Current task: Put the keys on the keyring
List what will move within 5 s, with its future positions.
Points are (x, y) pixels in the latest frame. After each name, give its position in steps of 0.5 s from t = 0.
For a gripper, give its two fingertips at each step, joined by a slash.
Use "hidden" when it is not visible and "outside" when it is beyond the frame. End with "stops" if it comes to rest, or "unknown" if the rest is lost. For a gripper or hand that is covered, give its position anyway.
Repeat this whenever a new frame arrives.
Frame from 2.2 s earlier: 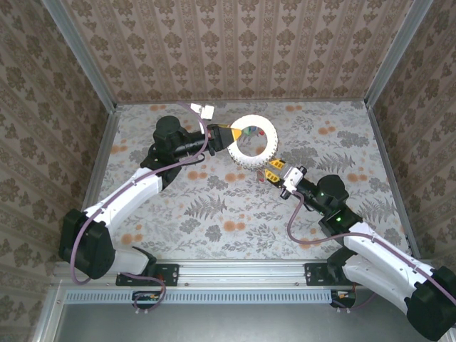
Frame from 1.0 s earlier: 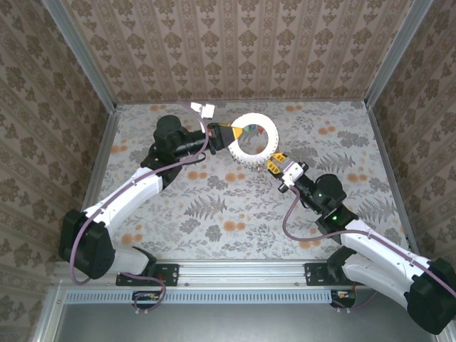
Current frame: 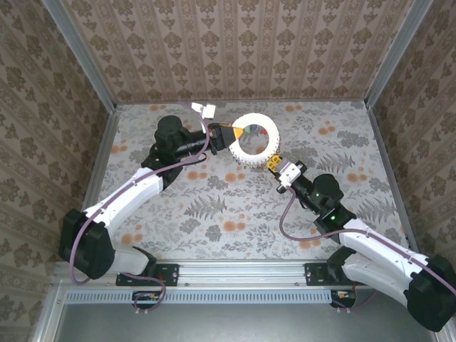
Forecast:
metal keyring disc with tagged keys: (254, 140) (253, 145) (252, 153) (255, 173) (257, 187) (258, 191) (256, 196) stops
robot's left gripper: (241, 129)/(241, 130) (237, 135)/(238, 135) (235, 151)/(238, 149) (237, 171)/(242, 168) (227, 169)/(234, 165) (218, 156)/(226, 157) (247, 165)/(249, 173) (254, 183)/(255, 190) (256, 183)/(256, 189) (259, 183)/(259, 187) (260, 186)/(260, 186)
robot's right gripper: (268, 158)/(269, 158) (270, 161)/(270, 160) (268, 160)/(268, 159) (270, 164)/(270, 164) (263, 172)/(263, 172) (261, 177)/(261, 177) (259, 186)/(260, 186) stops

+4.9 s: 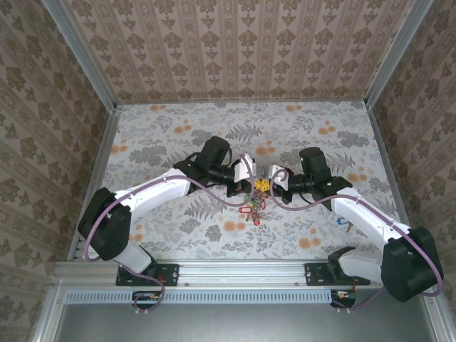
metal keyring disc with tagged keys: (257, 199) (256, 199) (257, 199) (256, 199) (256, 199) (255, 199) (256, 199) (258, 199) (258, 195) (254, 192) (249, 189)
robot's left gripper: (260, 186)/(260, 186) (259, 186)/(259, 186) (258, 185)/(258, 185) (251, 179)/(252, 186) (254, 180)/(255, 189) (256, 184)/(256, 188) (257, 185)/(257, 185) (258, 183)/(258, 183) (254, 179)/(254, 179) (248, 175)/(248, 175) (245, 170)/(245, 170)
robot's right gripper: (259, 188)/(259, 187) (260, 188)/(260, 186) (261, 186)/(261, 185) (261, 186)/(261, 186) (260, 185)/(260, 185) (259, 185)/(259, 185) (259, 185)/(259, 184) (267, 185)/(269, 176) (282, 167)/(289, 161) (336, 187)/(344, 193) (350, 213)/(355, 222)

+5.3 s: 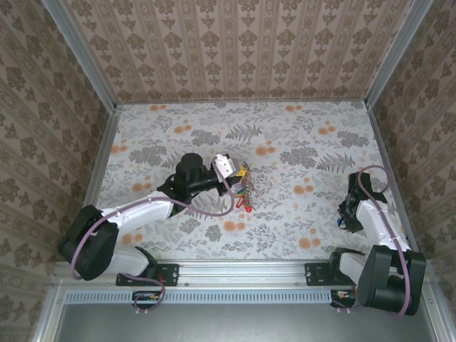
metal keyring disc with tagged keys: (247, 187) (247, 188) (248, 189) (249, 190) (252, 191) stops
key with blue tag: (343, 223) (333, 219) (323, 214) (313, 210) stops
robot's left gripper: (245, 171)/(245, 171) (244, 172)/(244, 172) (244, 172)/(244, 172) (249, 175)/(249, 175) (251, 174)/(251, 174) (252, 178)/(252, 178) (253, 179)/(253, 179) (253, 180)/(253, 180) (254, 179)/(255, 183) (255, 180)/(255, 180) (253, 177)/(253, 177)
robot's right gripper: (348, 217)/(351, 224) (329, 212)/(333, 215) (304, 209)/(309, 211) (299, 186)/(307, 188) (284, 172)/(291, 170) (262, 178)/(264, 171) (255, 176)/(256, 169) (256, 178)/(256, 176) (256, 178)/(256, 178) (256, 178)/(256, 178) (286, 160)/(291, 157)

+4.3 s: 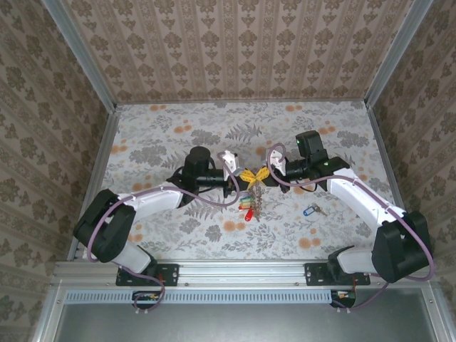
key with blue tag: (313, 210) (313, 210) (313, 210) (313, 210) (313, 211) (312, 212) (312, 212) (306, 209) (292, 201) (278, 193) (267, 192)
robot's right gripper: (256, 178)/(256, 178) (261, 174)/(263, 169) (316, 183)/(322, 185) (313, 199)/(320, 203) (312, 205)/(314, 206) (313, 205)/(315, 206) (312, 206)/(315, 207) (313, 207)/(313, 207) (294, 185)/(295, 185) (276, 183)/(276, 183) (268, 186)/(269, 186)

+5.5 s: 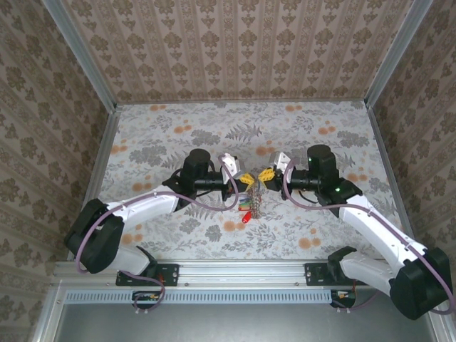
key with blue tag: (259, 183) (255, 185) (256, 183) (256, 181) (257, 180) (257, 181) (257, 185) (258, 187) (258, 188) (257, 191) (254, 199)
robot's right gripper: (259, 178)/(259, 178) (254, 179)/(254, 179) (254, 176)/(254, 176) (256, 173)/(256, 172) (257, 173)/(258, 171) (259, 172)/(262, 169) (267, 177)/(271, 169) (261, 185)/(263, 178) (260, 183)/(260, 183) stops

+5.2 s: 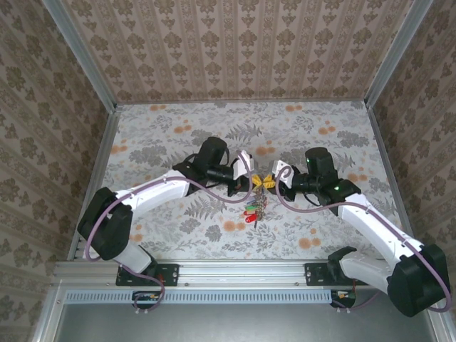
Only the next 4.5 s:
robot's right gripper: (264, 184)/(265, 181) (268, 182)/(269, 179) (268, 179)/(269, 175) (271, 180)/(272, 176) (267, 179)/(269, 172) stops

